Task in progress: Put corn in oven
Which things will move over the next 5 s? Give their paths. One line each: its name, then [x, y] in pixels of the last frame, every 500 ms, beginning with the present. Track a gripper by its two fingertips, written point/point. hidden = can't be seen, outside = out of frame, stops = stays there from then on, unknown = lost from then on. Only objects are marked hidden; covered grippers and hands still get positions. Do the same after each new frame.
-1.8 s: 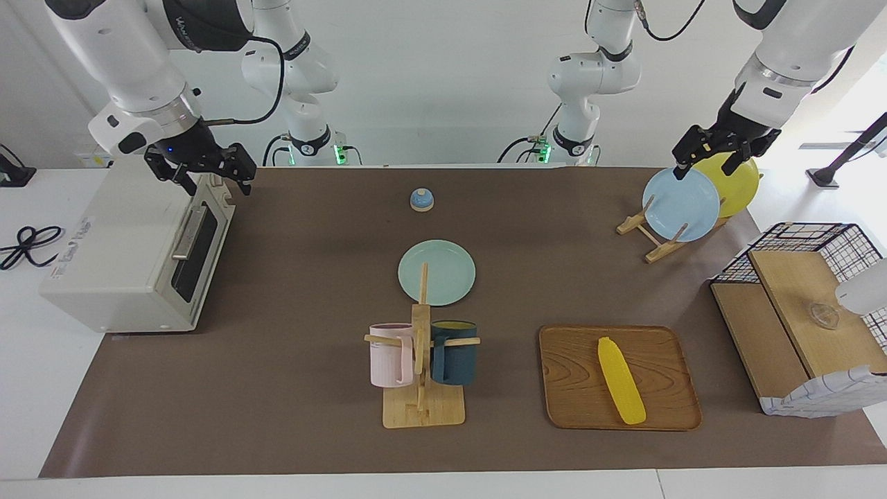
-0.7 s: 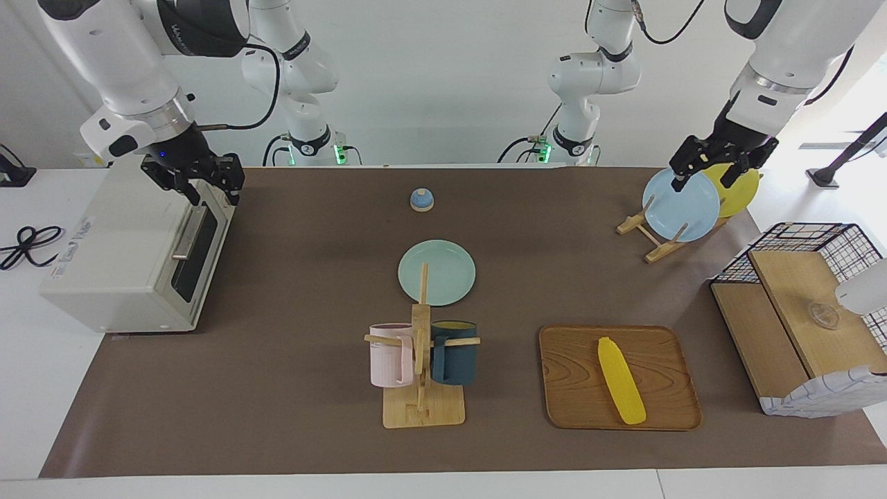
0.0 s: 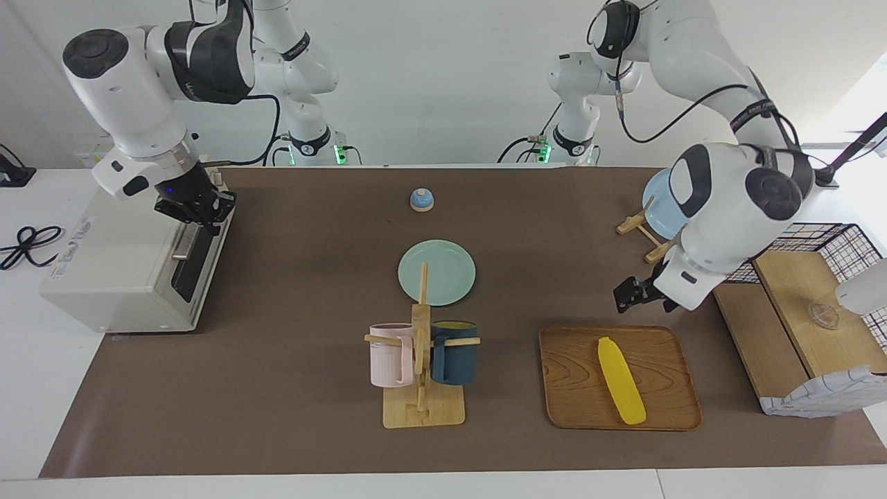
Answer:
yellow corn cob: [621, 380] [621, 380] [621, 380] [622, 381] [592, 327] [518, 274] [453, 266] [440, 271] stops
oven door with glass window: [201, 252] [201, 252] [201, 252] [199, 252] [204, 256] [218, 263] [233, 269] [241, 272] stops
robot's left gripper: [616, 321]/[659, 320] [610, 374]/[651, 374] [606, 387]/[646, 389] [610, 390]/[634, 391] [598, 348]/[623, 347] [503, 276]/[527, 276] [436, 268]/[458, 269] [428, 279]/[449, 281] [427, 277]/[457, 280] [465, 267]/[504, 268] [566, 250]/[608, 245]
robot's right gripper: [205, 233]/[205, 233] [191, 243]/[192, 243] [192, 243]/[192, 243] [210, 247]/[210, 247] [236, 259]/[236, 259] [256, 269]/[256, 269] [274, 282]/[275, 282] [280, 292]/[281, 292] [278, 283]/[278, 283] [222, 232]/[242, 231] [206, 212]/[255, 210]

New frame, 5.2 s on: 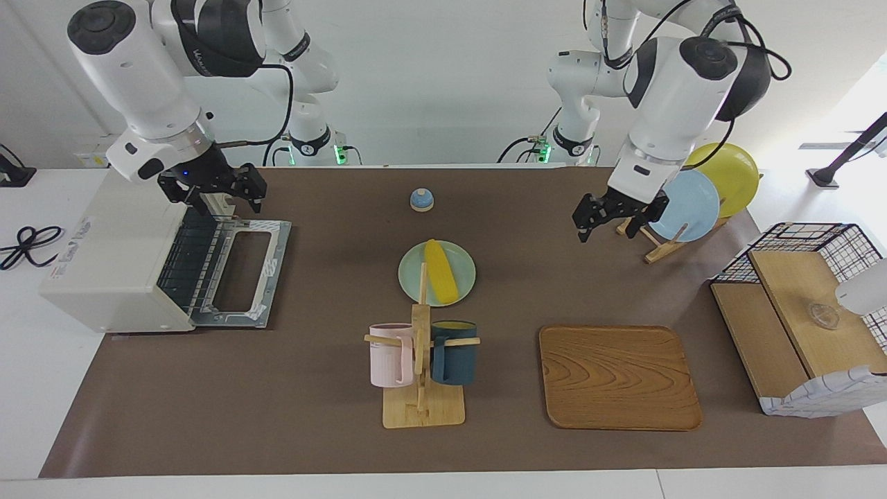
robot's left gripper: [588, 236]/[632, 232] [612, 186]/[656, 181] [638, 195]/[681, 189] [650, 201]/[693, 194] [653, 199]/[696, 192] [650, 195]/[695, 189] stops
robot's right gripper: [210, 213]/[260, 210] [221, 209]/[272, 206] [214, 203]/[264, 202] [213, 203]/[264, 202] [207, 202]/[258, 202] [205, 202]/[256, 202] [207, 205]/[259, 204] [211, 209]/[262, 209] [274, 237]/[313, 238] [304, 248]/[309, 248] [305, 245]/[305, 245]

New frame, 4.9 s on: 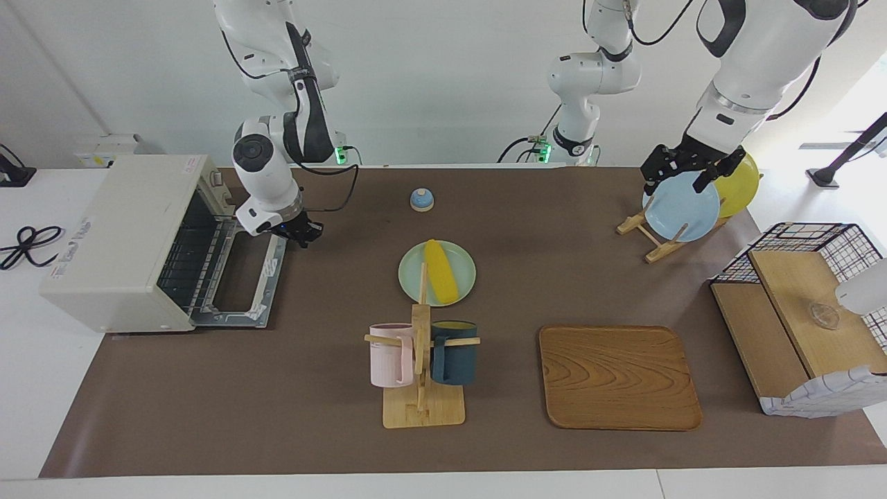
yellow corn cob: [441, 272] [441, 272] [441, 272] [441, 272] [441, 272] [441, 272] [421, 264] [385, 258] [306, 244] [249, 238] [216, 244]
pale green plate: [437, 273] [437, 273] [437, 273] [437, 273] [437, 273] [437, 273] [425, 266] [390, 260] [311, 245] [254, 238] [221, 244]
robot's right gripper: [304, 245]/[305, 245] [332, 242]/[332, 242] [403, 230]/[429, 231] [466, 249]/[495, 248] [464, 258]/[486, 257] [464, 264]/[475, 263] [458, 259]/[459, 259] [419, 251]/[420, 251] [343, 238]/[344, 238] [282, 237]/[284, 237] [246, 240]/[247, 240]

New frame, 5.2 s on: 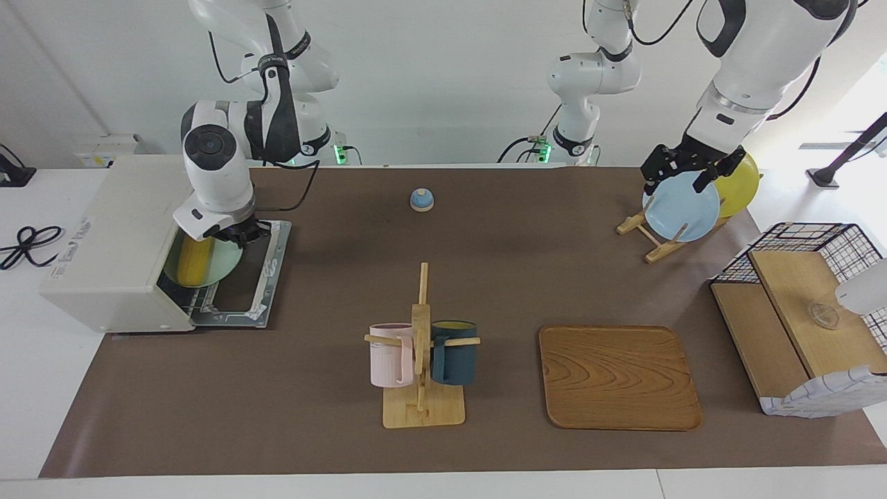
robot's right gripper: [242, 246]/[243, 246] [232, 252]/[233, 252] [227, 252]/[228, 252] [227, 252]/[233, 252] [229, 253]/[238, 253] [250, 241]/[262, 241] [301, 245]/[301, 245] [304, 248]/[304, 248] [294, 247]/[295, 247] [290, 247]/[290, 247] [272, 237]/[273, 237]

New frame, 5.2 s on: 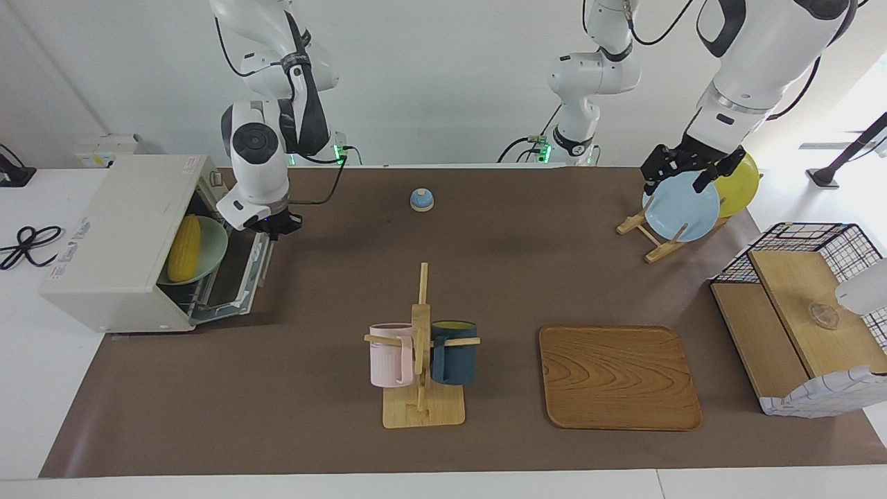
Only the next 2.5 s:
oven door with glass window: [233, 266] [207, 255] stops
robot's right gripper: [253, 230]/[253, 230] [196, 214]/[196, 214] [188, 218]/[189, 218] [201, 218]/[208, 218] [206, 205]/[252, 201] [214, 199]/[266, 194]

